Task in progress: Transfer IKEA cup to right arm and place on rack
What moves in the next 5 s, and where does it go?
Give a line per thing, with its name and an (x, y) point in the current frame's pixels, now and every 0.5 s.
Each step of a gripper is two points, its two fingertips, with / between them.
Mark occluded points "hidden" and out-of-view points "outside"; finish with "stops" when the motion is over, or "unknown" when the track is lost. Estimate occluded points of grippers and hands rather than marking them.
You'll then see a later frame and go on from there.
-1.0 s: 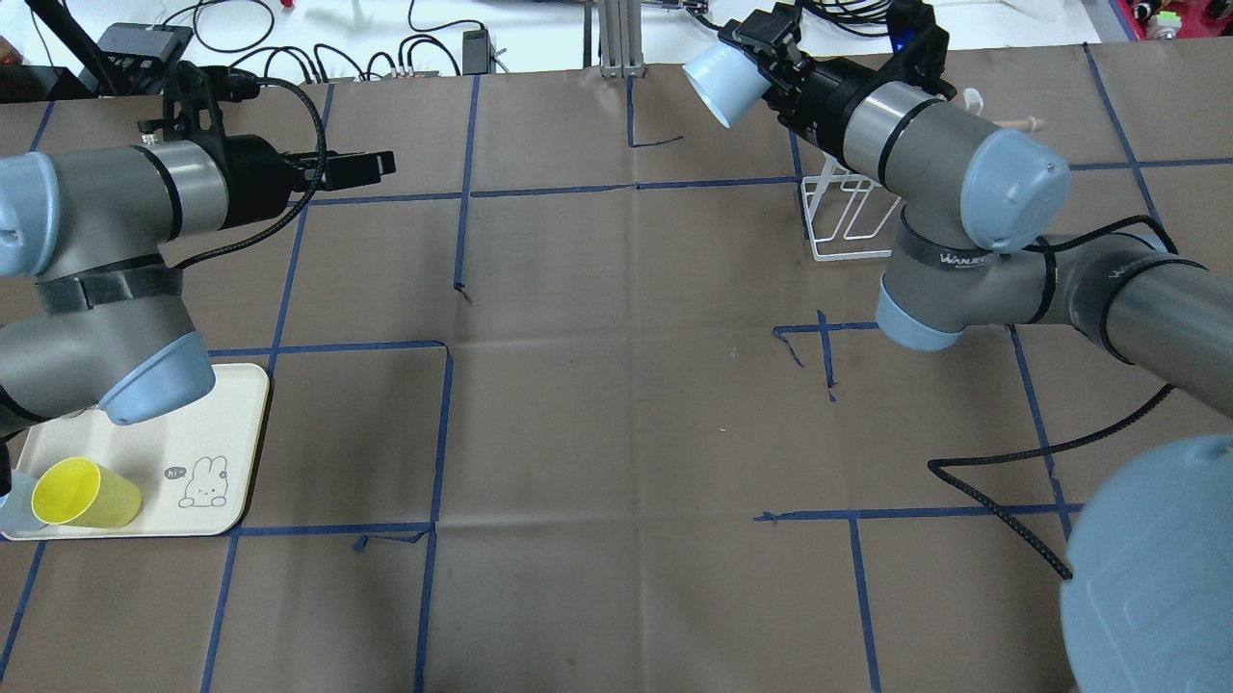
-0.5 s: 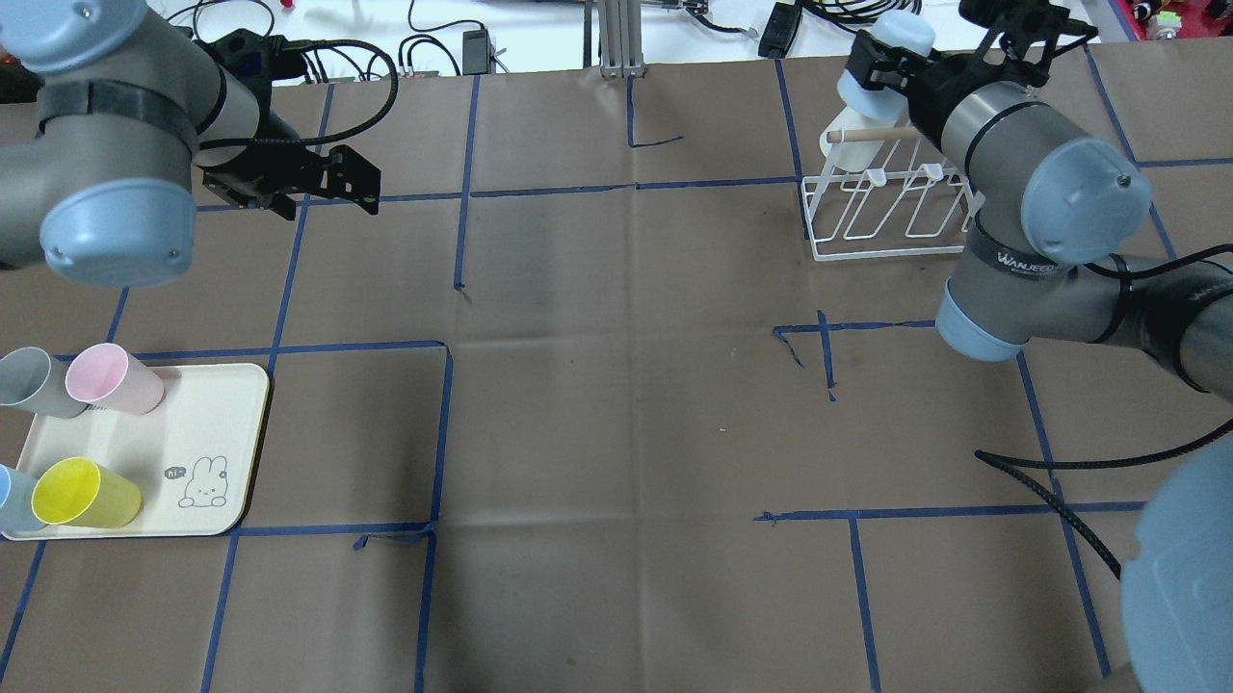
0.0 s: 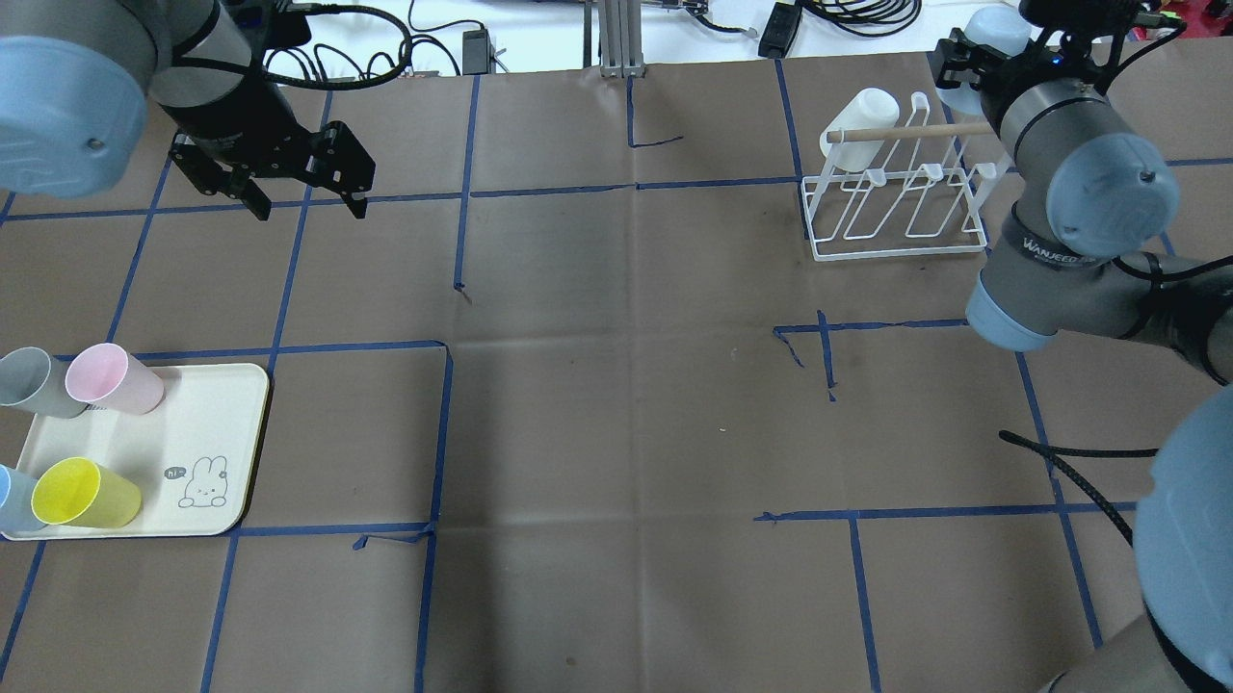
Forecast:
light blue cup: (986, 54) (1002, 45) (1005, 50) (995, 71) (980, 95) (965, 119) (963, 121) (963, 121) (963, 121) hidden hidden
robot's right gripper: (957, 34)/(1016, 39) (977, 15)/(1036, 18) (980, 29)/(1037, 30) (971, 46)/(1026, 48) (966, 61)/(1020, 61) (957, 62)/(1032, 60) (965, 38)/(1044, 34) outside (945, 21)/(1033, 18) (882, 150)/(967, 152) (859, 231)/(951, 229)

